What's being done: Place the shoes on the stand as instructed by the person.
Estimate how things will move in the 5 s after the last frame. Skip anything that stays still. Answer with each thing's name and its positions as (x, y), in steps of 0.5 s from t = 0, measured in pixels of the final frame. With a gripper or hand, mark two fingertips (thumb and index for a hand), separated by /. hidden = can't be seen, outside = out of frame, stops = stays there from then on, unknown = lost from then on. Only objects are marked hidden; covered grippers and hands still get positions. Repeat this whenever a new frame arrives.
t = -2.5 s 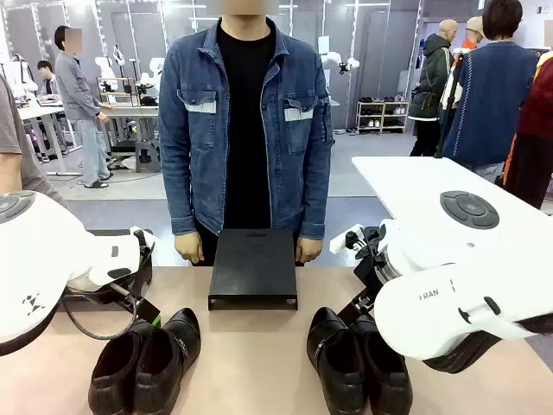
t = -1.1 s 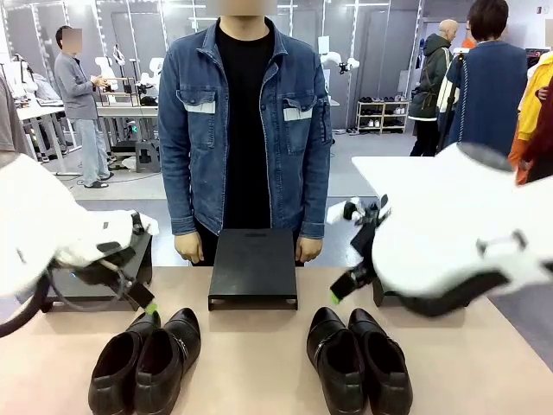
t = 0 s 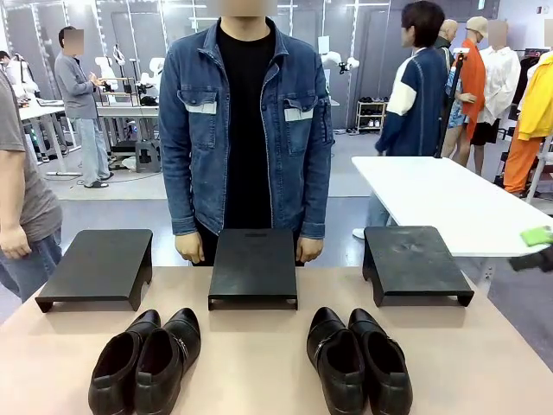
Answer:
hand on the left: (202, 259)/(195, 262) (204, 259)/(197, 262) (202, 254)/(194, 256) (194, 87)/(182, 74) (237, 171)/(232, 183) (241, 201)/(239, 220) (240, 199)/(239, 218) (243, 196)/(238, 215) (247, 193)/(237, 211) (248, 192)/(237, 210) (240, 191)/(232, 210)
hand on the right: (297, 259)/(303, 262) (298, 259)/(304, 261) (302, 258)/(308, 261) (315, 255)/(321, 258) (304, 250)/(309, 253) (302, 248)/(307, 251) (299, 250)/(305, 253) (309, 251)/(315, 254) (321, 252)/(327, 255) (323, 253)/(329, 256) (307, 254)/(313, 257)
bystander's hand: (30, 251)/(23, 256) (18, 251)/(11, 256) (16, 249)/(9, 253) (16, 249)/(9, 254) (16, 250)/(10, 255) (20, 249)/(13, 254) (21, 248)/(14, 253) (20, 248)/(14, 253) (20, 248)/(13, 253) outside (19, 249)/(12, 255)
robot's left gripper: outside outside outside outside outside outside outside outside (18, 222)/outside (98, 267)/(47, 273) (128, 308)/(73, 313)
robot's right gripper: (512, 265)/(525, 238) outside outside stops

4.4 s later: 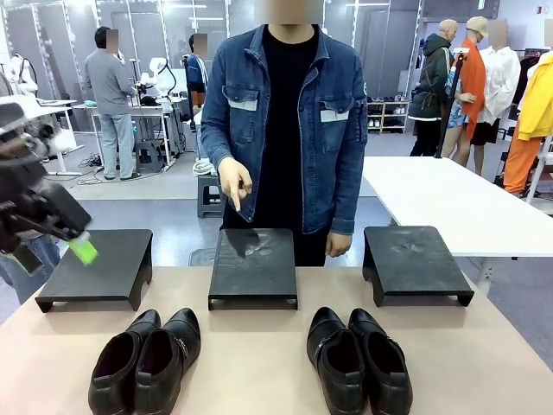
pair of black leather shoes: (145, 363) (145, 363) (145, 363) (145, 363) (145, 363) (144, 363) (144, 363) (140, 338) (137, 304) (136, 301) (148, 289)
hand on the left: (250, 192)/(239, 210) (241, 190)/(232, 209) (236, 193)/(229, 212) (238, 193)/(231, 213) (239, 193)/(232, 213) (241, 192)/(234, 213) stops
hand on the right: (327, 253)/(333, 256) (307, 254)/(313, 258) stops
robot's left gripper: (87, 256)/(38, 264) (125, 302)/(70, 307) (140, 329)/(88, 335) (153, 345)/(104, 349) (157, 353)/(112, 356) (149, 366)/(121, 367) (142, 369)/(137, 369) (137, 346)/(133, 346) (137, 299)/(133, 299) (134, 304)/(130, 304) (139, 300)/(135, 300)

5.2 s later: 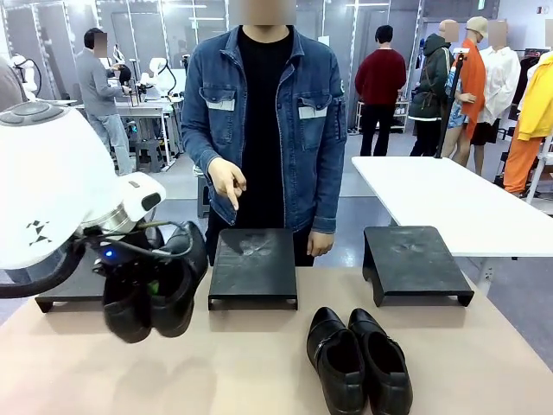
pair of black leather shoes: (155, 282) (201, 247) (230, 236) (237, 242) (245, 249) (252, 255) stops
hand on the left: (245, 189)/(237, 209) (247, 189)/(239, 208) outside outside outside outside outside outside (206, 237)/(199, 239) outside outside
hand on the right: (308, 252)/(314, 256) (308, 252)/(314, 256) (309, 253)/(316, 257) (308, 254)/(315, 257) (308, 254)/(315, 257) (307, 254)/(314, 258) (308, 254)/(315, 258) (310, 254)/(317, 258) (312, 254)/(319, 258) (319, 252)/(326, 255) (327, 251)/(333, 254)
bystander's hand: outside (29, 243)/(22, 248) (41, 241)/(34, 246) (38, 242)/(31, 247) (36, 242)/(29, 247) (34, 243)/(27, 247) (27, 243)/(20, 247) (21, 243)/(14, 247) (15, 243)/(8, 247) (33, 243)/(26, 248) (38, 245)/(31, 249)
robot's left gripper: (157, 285)/(154, 285) (201, 255)/(198, 255) (230, 244)/(226, 244) (246, 251)/(243, 251) (254, 252)/(251, 252) (253, 255)/(251, 255) (267, 253)/(236, 252) (269, 247)/(235, 246) (269, 245)/(233, 244) (268, 246)/(233, 244) (268, 240)/(232, 239)

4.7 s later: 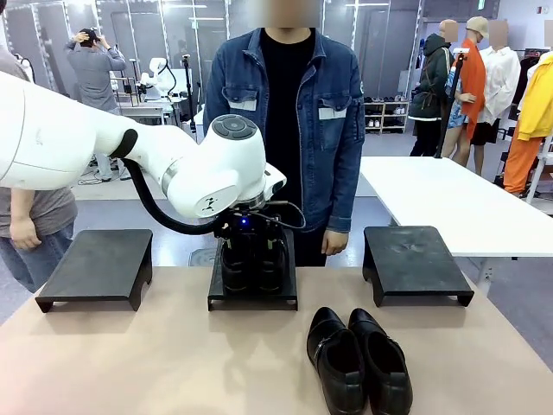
hand on the left: outside outside (232, 245)/(226, 248) (222, 244)/(215, 246) (209, 241)/(201, 243) (189, 226)/(174, 234) (168, 211)/(147, 224) (154, 202)/(129, 219) (151, 201)/(125, 220) (155, 198)/(128, 216) (161, 195)/(132, 213)
hand on the right: (322, 252)/(328, 254) (330, 251)/(336, 254) (331, 251)/(337, 254) (320, 252)/(326, 256) (310, 253)/(317, 256) (305, 251)/(312, 254) (300, 249)/(307, 251) (296, 248)/(303, 251) (295, 251)/(301, 254) (300, 253)/(307, 257) (307, 255)/(314, 258)
robot's left gripper: (268, 246)/(233, 244) (260, 228)/(223, 227) (183, 205)/(153, 213) (65, 227)/(55, 246) outside outside outside outside outside outside outside

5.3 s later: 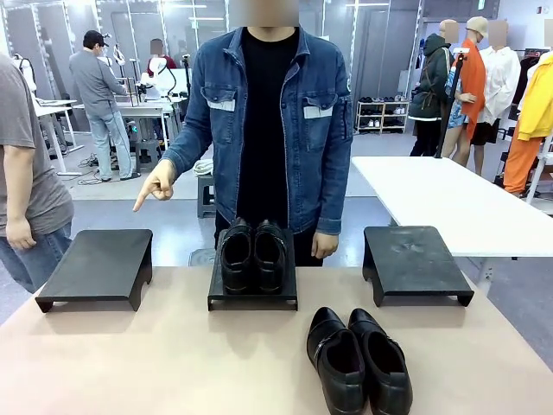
hand on the right: (312, 254)/(319, 258) (318, 253)/(325, 257) (321, 253)/(327, 257) (321, 253)/(327, 257) outside (325, 253)/(331, 257) outside outside outside outside outside
robot's left gripper: outside (107, 234)/(85, 260) (233, 239)/(192, 252) (323, 281)/(266, 287) (377, 300)/(318, 301) (398, 316)/(343, 317) (393, 335)/(342, 335) (387, 356)/(338, 354) (371, 366)/(356, 365) (366, 368)/(357, 367) (364, 366)/(361, 366)

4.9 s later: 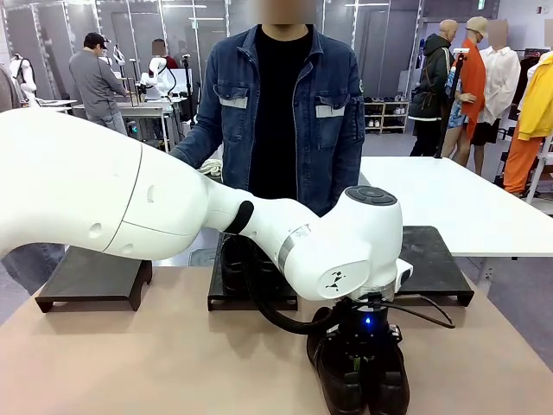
pair of black leather shoes: (359, 362) (324, 334) (290, 306) (175, 282) (79, 282) (63, 277) (64, 270) (66, 263) (81, 251) (92, 248) (97, 250)
hand on the left: outside outside (168, 191)/(137, 208) (168, 191)/(137, 209) (168, 191)/(137, 210) (168, 190)/(138, 209) (169, 189)/(139, 208) (170, 188)/(140, 207) (169, 181)/(138, 198) stops
robot's left gripper: (364, 367)/(360, 367) (355, 343)/(351, 343) (299, 302)/(295, 301) (173, 271)/(169, 271) (59, 276)/(56, 275) (35, 277)/(32, 276) (34, 283)/(31, 282) (52, 265)/(49, 265) (76, 246)/(73, 246) (86, 246)/(83, 245) (93, 253)/(91, 252)

